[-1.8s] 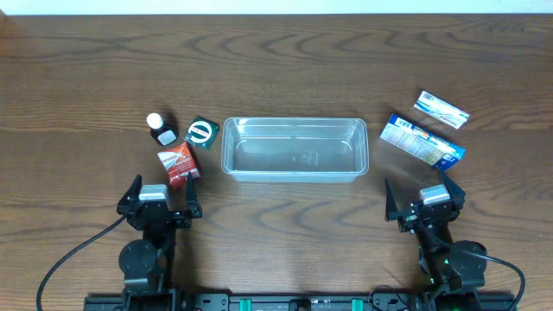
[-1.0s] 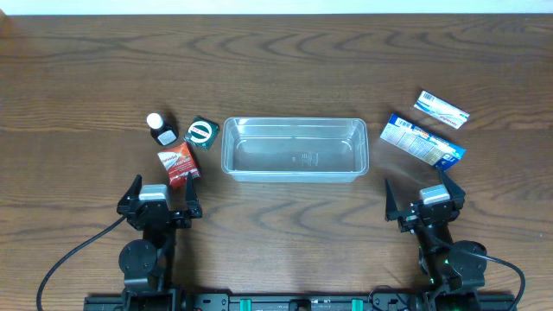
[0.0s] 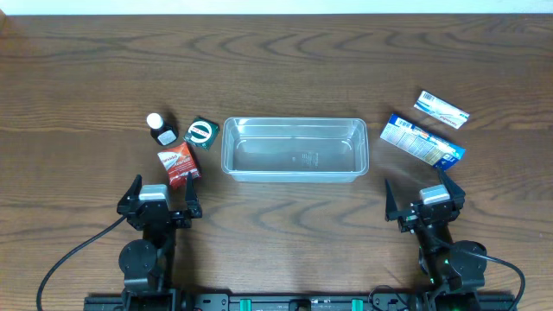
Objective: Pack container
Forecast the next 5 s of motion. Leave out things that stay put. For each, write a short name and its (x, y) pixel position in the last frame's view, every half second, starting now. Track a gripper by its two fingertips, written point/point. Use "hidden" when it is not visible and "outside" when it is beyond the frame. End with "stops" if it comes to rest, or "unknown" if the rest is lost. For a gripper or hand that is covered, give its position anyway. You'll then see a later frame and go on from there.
blue Kool Fever box: (422, 142) (422, 142) (422, 142) (422, 142) (422, 142) (422, 142) (422, 142) (422, 142) (424, 141) (426, 139) (398, 96)
robot's right gripper: (388, 179)/(436, 168) (388, 179)/(436, 168) (388, 179)/(436, 168) (387, 179)/(435, 167) (397, 135)/(449, 122) (406, 112)/(452, 89) (417, 133)/(457, 106) (410, 148)/(440, 126) (422, 143)/(431, 136) (428, 140)/(428, 140) (423, 92)/(423, 92)

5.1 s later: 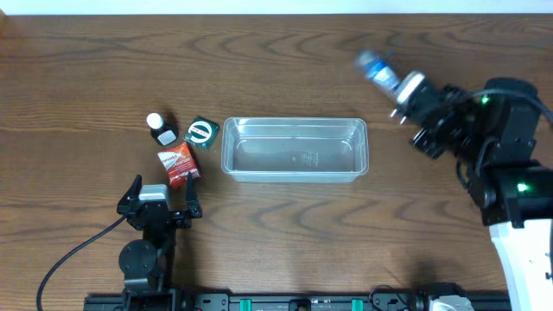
blue Kool Fever box: (391, 86) (335, 129) (317, 142) (318, 144) (319, 146) (319, 146) (319, 148) (318, 150) stops
robot's right gripper: (403, 102)/(403, 102) (350, 137)/(350, 137) (324, 141)/(324, 141) (325, 141)/(325, 141) (324, 145)/(324, 145) (325, 141)/(325, 141) (324, 150)/(325, 132) (320, 145)/(321, 125) (325, 126)/(335, 98) (390, 88)/(432, 63) (427, 96)/(464, 71)

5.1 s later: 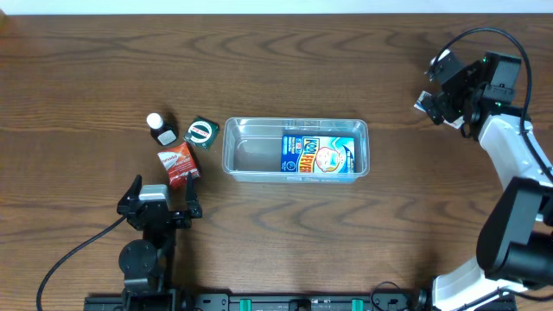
robot's right gripper: (427, 99)/(463, 73) (421, 113)/(448, 92) (431, 107)/(438, 101) (434, 104)/(434, 104) (399, 66)/(399, 66) (328, 126)/(328, 126) (316, 135)/(316, 135) (312, 142)/(312, 142) (316, 141)/(316, 141) (315, 141)/(315, 141) (317, 144)/(318, 130)

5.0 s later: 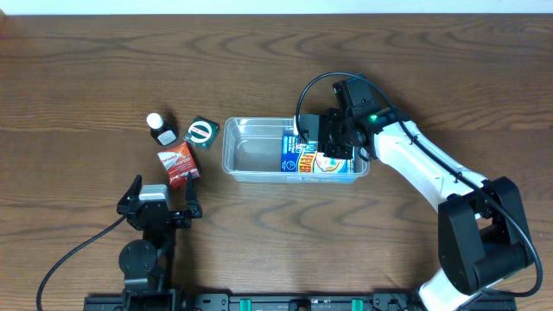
robot's left gripper: (141, 177)/(188, 175) (141, 177)/(188, 175) (141, 177)/(188, 175) (141, 177)/(188, 175) (142, 177)/(188, 175) (156, 175)/(198, 170) (168, 146)/(209, 136) (161, 168)/(197, 146) (161, 174)/(195, 153) (156, 169)/(192, 151) (157, 174)/(193, 156)
robot's right gripper: (317, 144)/(318, 130) (317, 144)/(318, 129) (314, 134)/(321, 101) (419, 72)/(471, 60) (474, 91)/(529, 97) stops

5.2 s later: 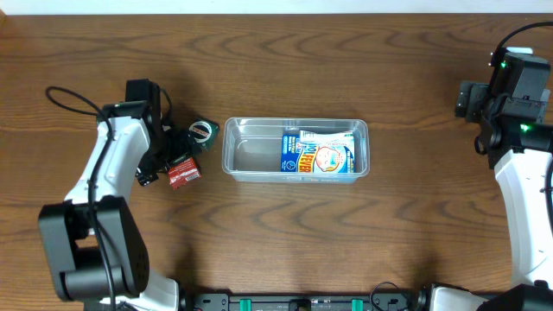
red medicine box: (179, 164) (179, 164) (179, 164) (179, 164) (179, 164) (179, 164) (179, 164) (178, 167) (175, 174) (200, 149) (216, 126)
robot's left gripper: (157, 176)/(192, 155) (146, 184)/(177, 156) (149, 182)/(182, 158) (159, 174)/(197, 159) (157, 170)/(195, 156) (161, 182)/(198, 168) (161, 178)/(198, 164) (169, 173)/(189, 165) (165, 181)/(186, 173) (191, 154)/(214, 152) (211, 139)/(234, 140)

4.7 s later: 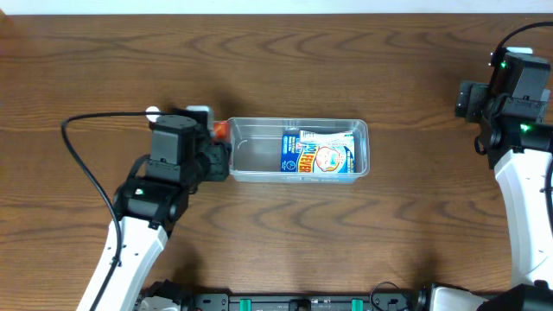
red medicine box: (210, 139) (219, 117) (267, 79) (316, 112) (337, 138) (340, 152) (339, 158) (339, 159) (339, 161) stops
robot's left gripper: (205, 147)/(227, 148) (211, 122)/(234, 124) (259, 83)/(282, 91) (310, 108)/(327, 120) (327, 131)/(340, 149) (332, 143)/(339, 162) (331, 151)/(335, 170) (333, 145)/(337, 171) (333, 142)/(338, 173) (318, 115)/(338, 156) (206, 111)/(252, 122)

